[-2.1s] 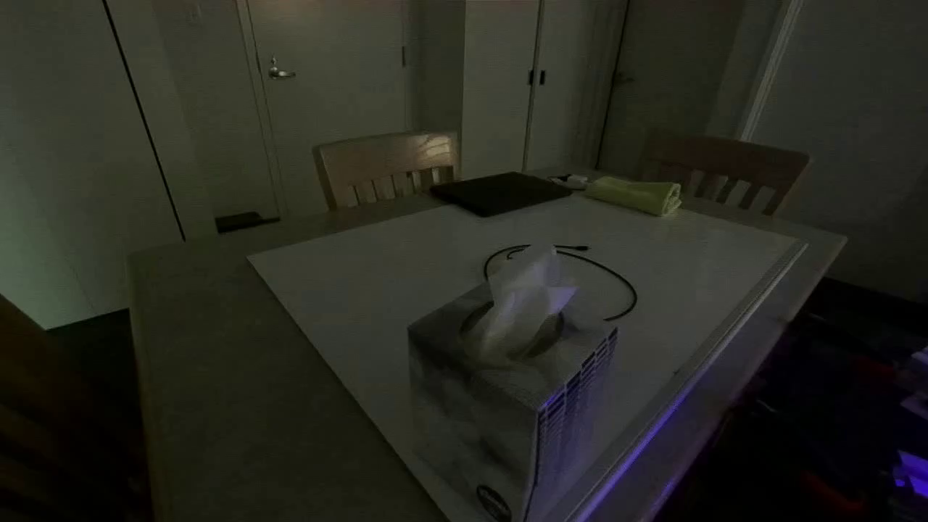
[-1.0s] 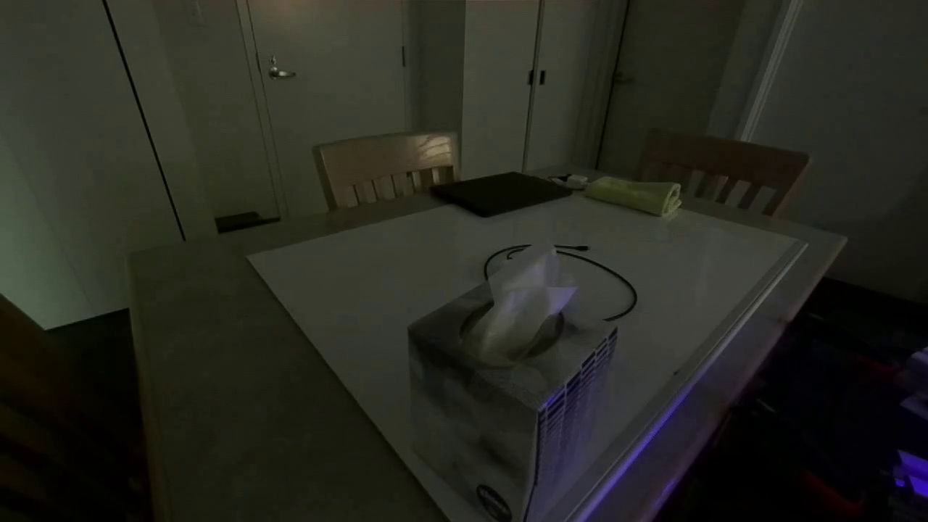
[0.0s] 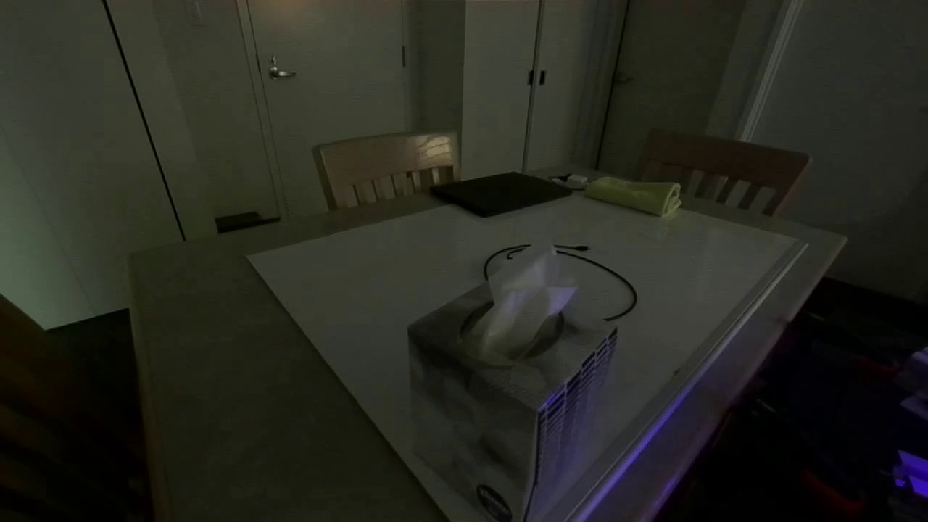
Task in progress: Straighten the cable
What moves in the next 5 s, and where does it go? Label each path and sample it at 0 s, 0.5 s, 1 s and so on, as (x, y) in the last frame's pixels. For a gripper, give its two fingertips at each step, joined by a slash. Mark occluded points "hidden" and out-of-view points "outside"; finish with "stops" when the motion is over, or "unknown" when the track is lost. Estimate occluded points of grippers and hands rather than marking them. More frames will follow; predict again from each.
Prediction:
gripper: outside (722, 10)/outside (714, 28)/(701, 1) (695, 92)/(683, 73) (677, 120)/(663, 107) (671, 124)/(653, 112) (636, 156)/(610, 148) (583, 181)/(546, 180) (554, 190)/(513, 184) (556, 198)/(515, 194) (552, 211)/(504, 209)

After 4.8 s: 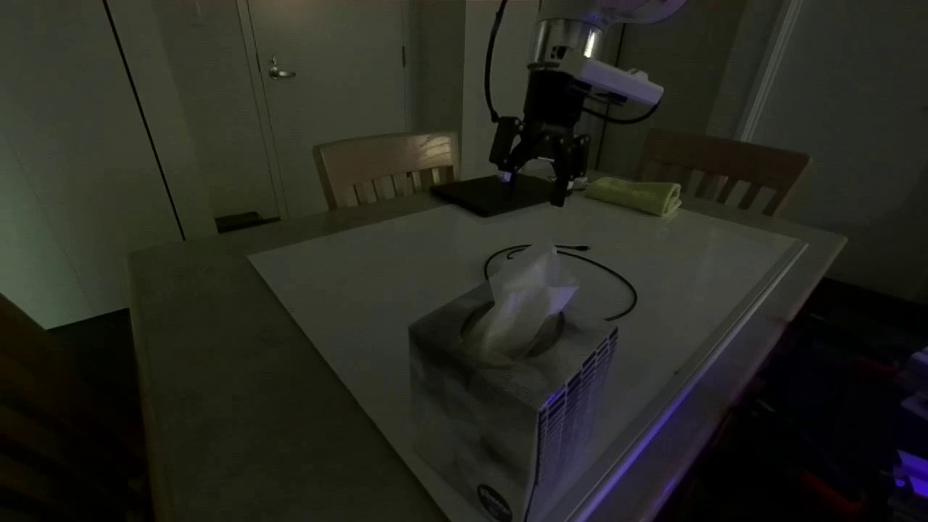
black cable with white plug: (558, 281) (558, 281) (558, 281) (558, 281) (558, 281) (558, 281) (558, 281) (559, 281) (562, 281) (569, 279) (577, 277)
gripper: (554, 205)/(508, 201) (555, 222)/(506, 224) (558, 238)/(509, 241) (554, 252)/(508, 257) (551, 267)/(507, 275) (545, 270)/(504, 277) (534, 274)/(510, 278) (534, 272)/(511, 276) (541, 265)/(516, 269) (575, 252)/(549, 252) (582, 253)/(555, 251)

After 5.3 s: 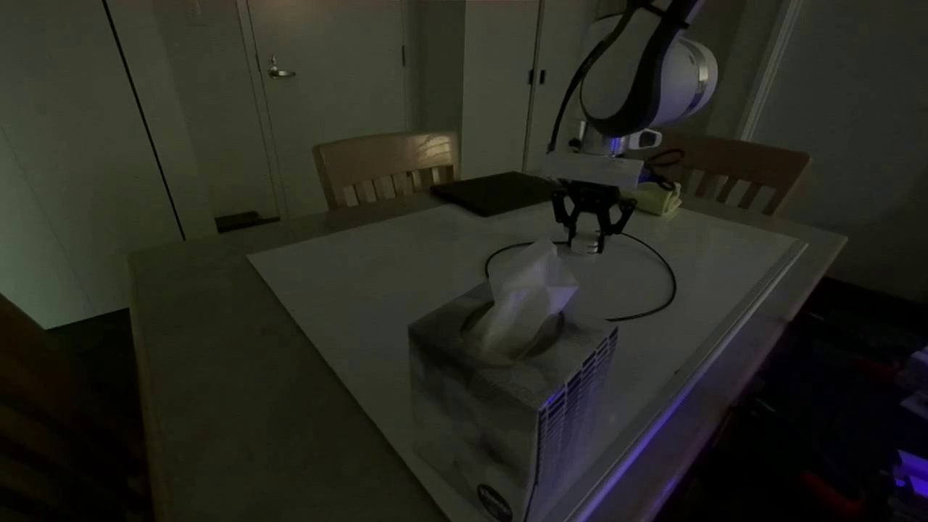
black cable with white plug: (581, 276) (586, 276) (593, 276) (599, 276) (604, 277) (606, 278) (608, 279) (610, 280) (615, 280) stops
gripper: (599, 250)/(573, 245) (605, 251)/(580, 244) (612, 248)/(593, 239) (623, 246)/(609, 236) (623, 243)/(616, 233) (652, 240)/(655, 232) (659, 238)/(666, 232) (660, 231)/(675, 228) (691, 225)/(714, 226) (694, 226)/(716, 227) (704, 228)/(729, 233)

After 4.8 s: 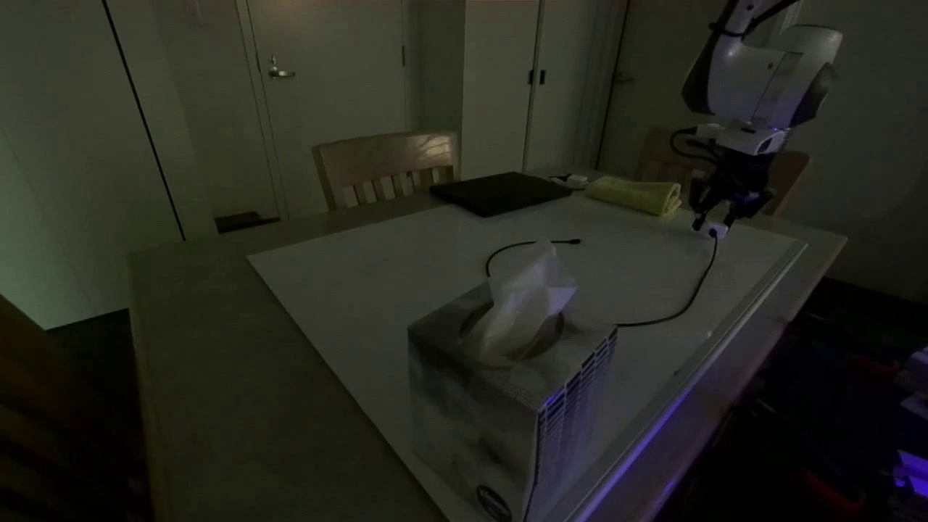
gripper: (700, 229)/(723, 231) (707, 228)/(732, 233) (700, 223)/(743, 232) (681, 220)/(720, 223) (661, 230)/(689, 229) (655, 246)/(668, 241) (655, 247)/(666, 242) (673, 268)/(665, 254) (672, 271)/(660, 257) (611, 253)/(595, 238) (598, 248)/(583, 232)

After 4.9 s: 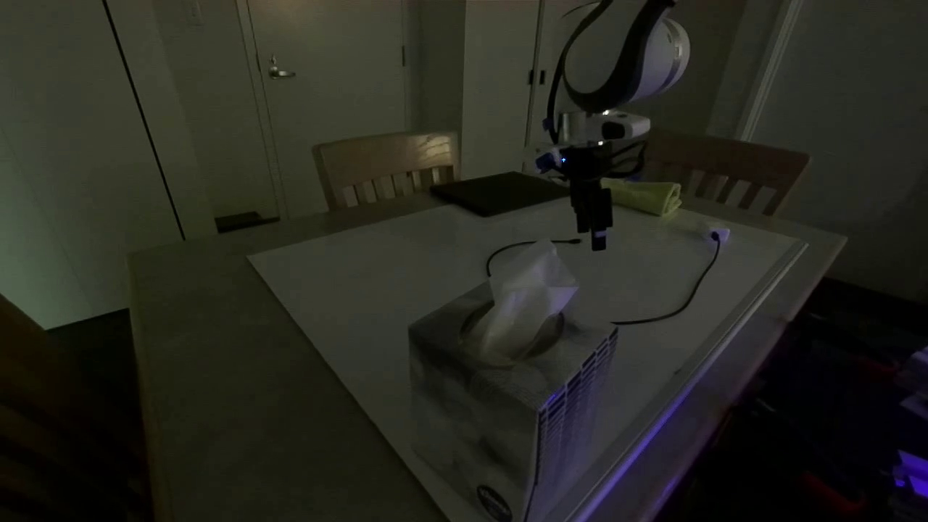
black cable with white plug: (619, 281) (619, 281) (619, 281) (619, 281) (619, 281) (618, 282) (615, 284) (611, 285) (611, 291) (611, 299) (612, 306)
gripper: (599, 249)/(583, 232) (585, 240)/(573, 221) (588, 241)/(573, 221) (590, 248)/(575, 228) (590, 256)/(578, 238) (584, 253)/(579, 245) (579, 251)/(578, 250) (570, 254)/(569, 252) (572, 261)/(571, 260) (577, 280)/(575, 279) (582, 276)/(580, 275)

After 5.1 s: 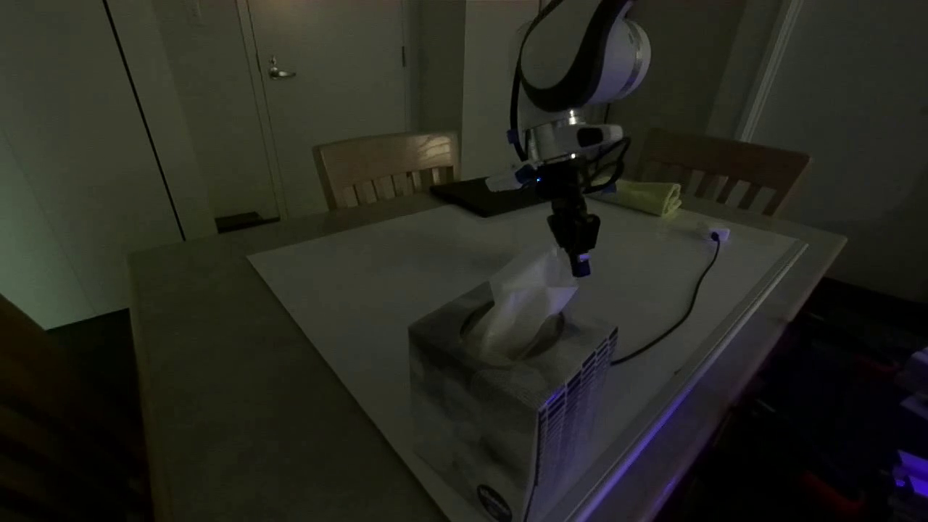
black cable with white plug: (612, 307) (606, 315) (601, 319) (591, 319) (581, 320) (579, 319) (571, 321) (560, 321) (548, 319) (536, 317) (534, 316)
gripper: (583, 275)/(581, 274) (550, 267)/(548, 267) (544, 266)/(541, 266) (517, 251)/(514, 250) (463, 250)/(459, 249) (460, 247)/(457, 247) (422, 236)/(418, 236) (382, 250)/(377, 251) (351, 247)/(346, 249) (284, 261)/(279, 263) (284, 264)/(279, 265)

